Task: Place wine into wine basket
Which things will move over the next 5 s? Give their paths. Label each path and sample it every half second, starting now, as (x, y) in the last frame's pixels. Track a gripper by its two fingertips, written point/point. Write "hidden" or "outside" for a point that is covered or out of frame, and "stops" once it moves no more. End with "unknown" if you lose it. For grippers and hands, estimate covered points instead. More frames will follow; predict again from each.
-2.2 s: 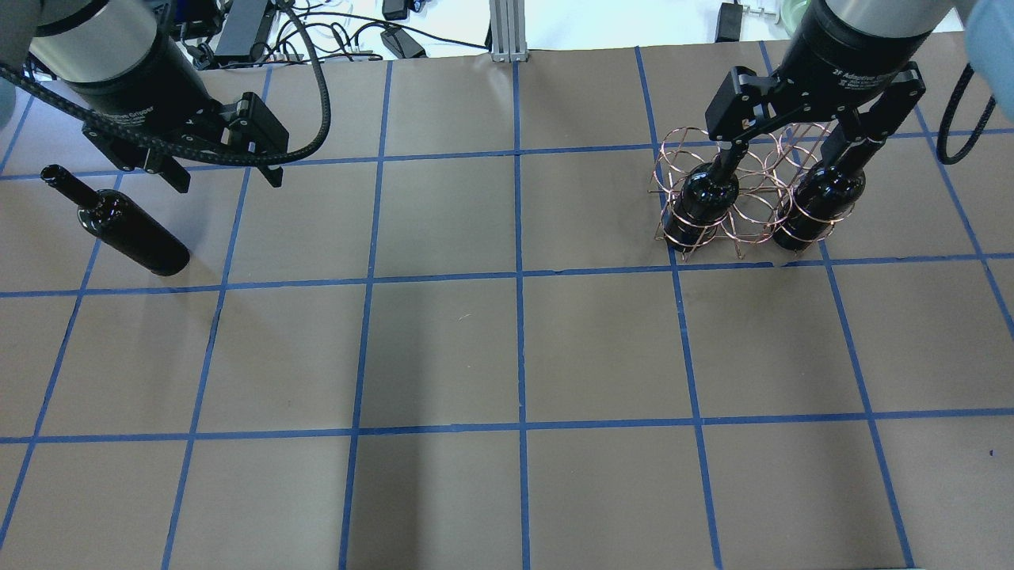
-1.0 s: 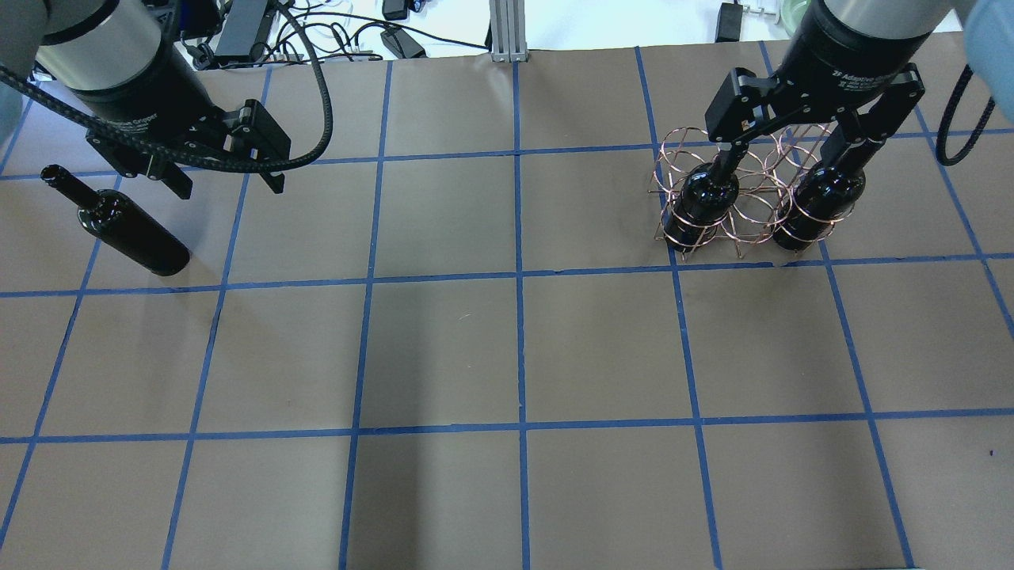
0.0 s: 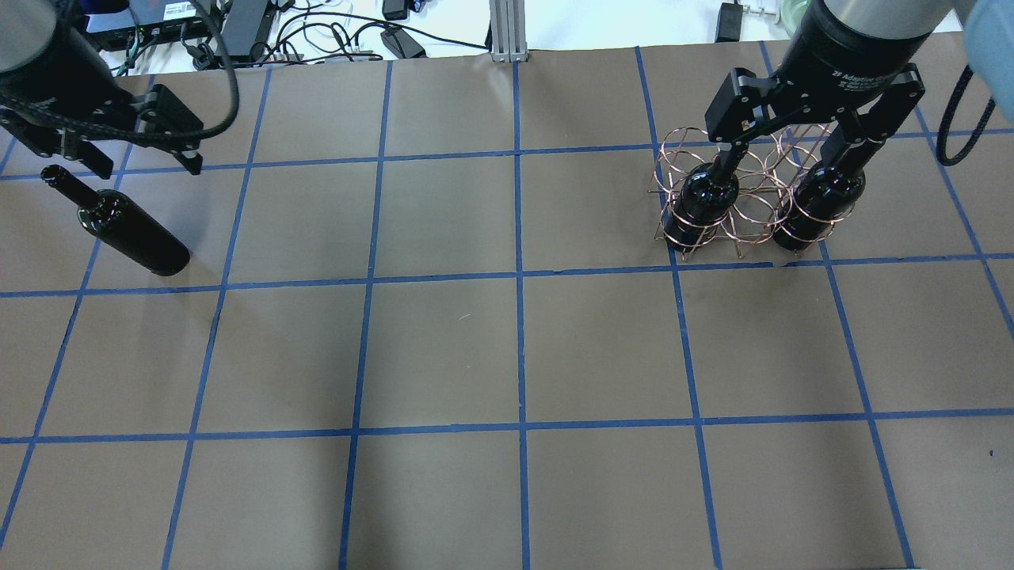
dark wine bottle: (127, 226) (127, 226) (127, 226) (127, 226) (127, 226) (127, 226) (127, 226) (127, 226) (127, 226) (139, 211) (159, 185)
robot's left gripper: (109, 169)/(193, 165) outside/(77, 136) outside/(62, 128) (10, 147)/(79, 139) (33, 166)/(97, 159) (45, 183)/(108, 176) (37, 187)/(99, 181) (46, 189)/(96, 184) (63, 190)/(86, 188) (59, 179)/(82, 177) (90, 146)/(115, 143)

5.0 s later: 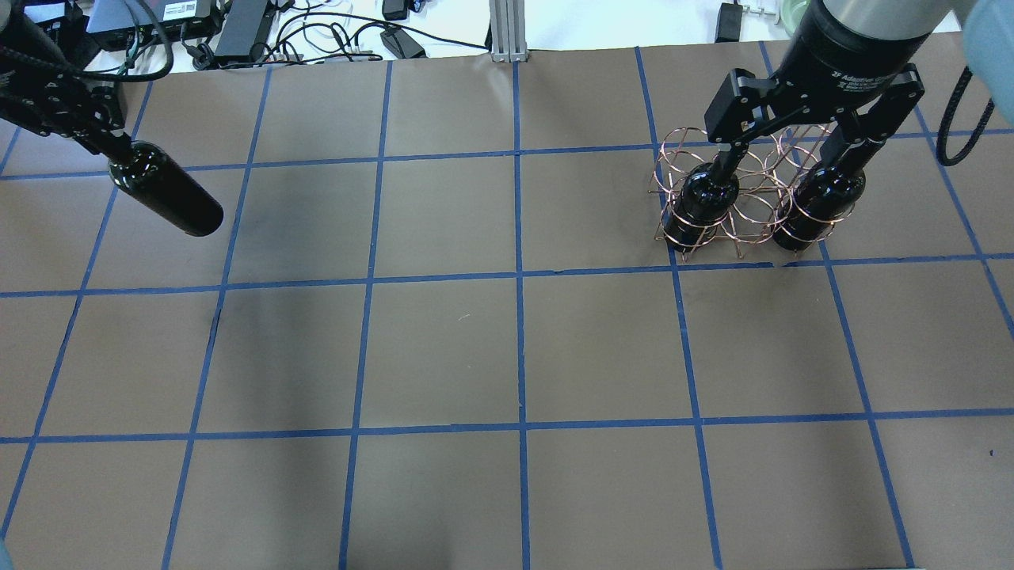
dark wine bottle: (160, 184) (257, 215) (352, 249) (403, 307) (418, 326) (431, 343) (433, 356) (435, 369) stops
robot's left gripper: (95, 145)/(120, 142) (199, 152)/(226, 149) (309, 211)/(335, 209) (373, 270)/(399, 269) (390, 298)/(416, 298) (401, 305)/(427, 304) (401, 314)/(427, 313) (399, 314)/(432, 313) (368, 306)/(443, 304) (284, 213)/(370, 207) (154, 151)/(246, 148)
robot's right gripper: (729, 161)/(824, 158) (729, 161)/(824, 158) (729, 160)/(824, 158) (729, 160)/(824, 158) (729, 160)/(824, 158) (730, 160)/(824, 158) (729, 160)/(824, 158) (729, 160)/(824, 157) (729, 160)/(824, 158) (734, 144)/(835, 143) (673, 154)/(773, 157)

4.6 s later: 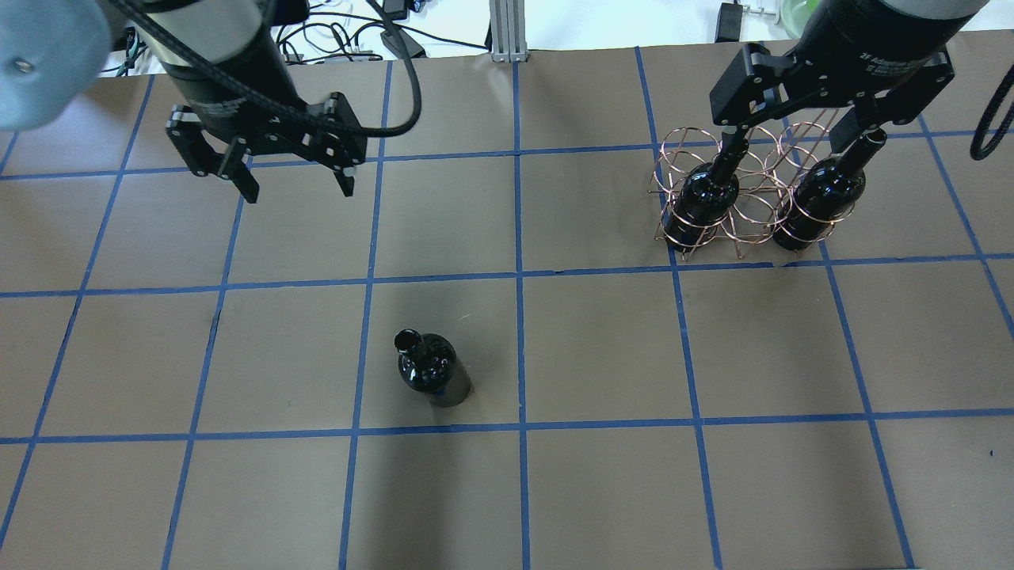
dark wine bottle: (433, 367) (433, 365) (434, 364) (434, 363) (434, 363) (434, 363) (434, 363) (432, 363) (457, 343) (551, 310) (693, 258)
robot's left gripper: (253, 192)/(341, 186) (138, 151)/(231, 150) (159, 156)/(248, 151) (161, 162)/(250, 156) (158, 162)/(247, 156) (155, 160)/(244, 154) (153, 160)/(242, 153) (153, 160)/(242, 153) (158, 165)/(246, 159) (163, 169)/(251, 163) (165, 171)/(252, 165)
robot's right gripper: (727, 143)/(827, 143) (646, 162)/(745, 168) (486, 190)/(581, 204) (412, 259)/(496, 266) (390, 291)/(467, 288) (390, 320)/(464, 314) (395, 333)/(457, 329) (413, 335)/(440, 333) (424, 308)/(452, 306) (538, 273)/(567, 267) (695, 210)/(724, 202)

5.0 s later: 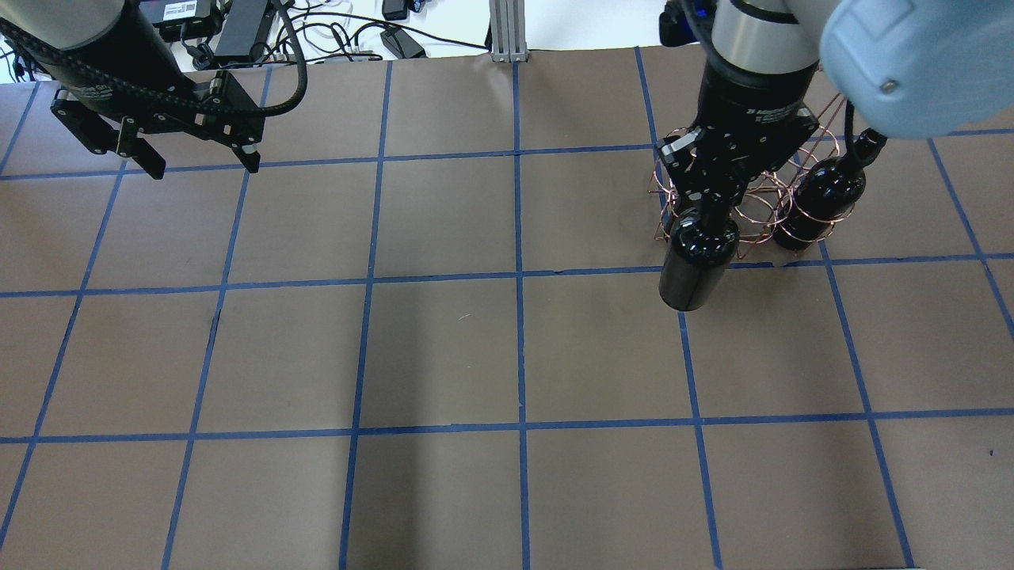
dark wine bottle: (700, 255) (754, 222) (791, 187) (791, 165) (792, 149) (795, 146) (794, 147) (788, 158) (782, 167) (777, 173) (771, 186)
robot's right gripper: (700, 208)/(729, 200) (771, 173)/(800, 164) (825, 128)/(854, 121) (825, 91)/(853, 84) (825, 89)/(851, 80) (827, 85)/(853, 77) (825, 88)/(851, 79) (820, 94)/(845, 85) (812, 106)/(837, 98) (805, 112)/(829, 104) (786, 139)/(808, 131)

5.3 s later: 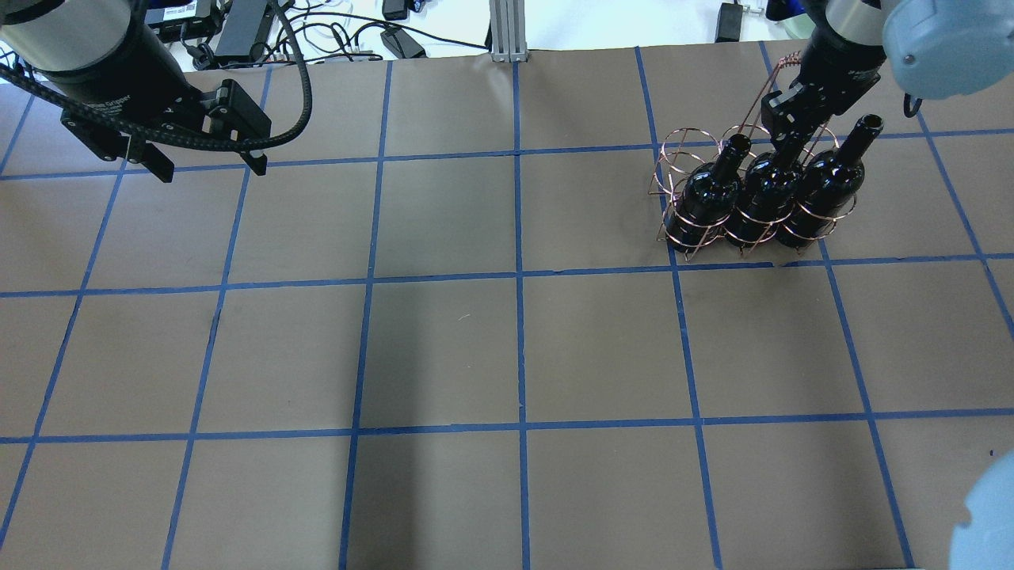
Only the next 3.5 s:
robot's left gripper: (173, 174)/(259, 167) (168, 189)/(256, 182) (164, 193)/(253, 186) stops
robot's right gripper: (784, 142)/(807, 134) (779, 126)/(833, 107) (795, 100)/(873, 72) (775, 126)/(872, 104) (684, 157)/(782, 144) (677, 159)/(776, 147) (677, 158)/(776, 146) (686, 157)/(786, 144)

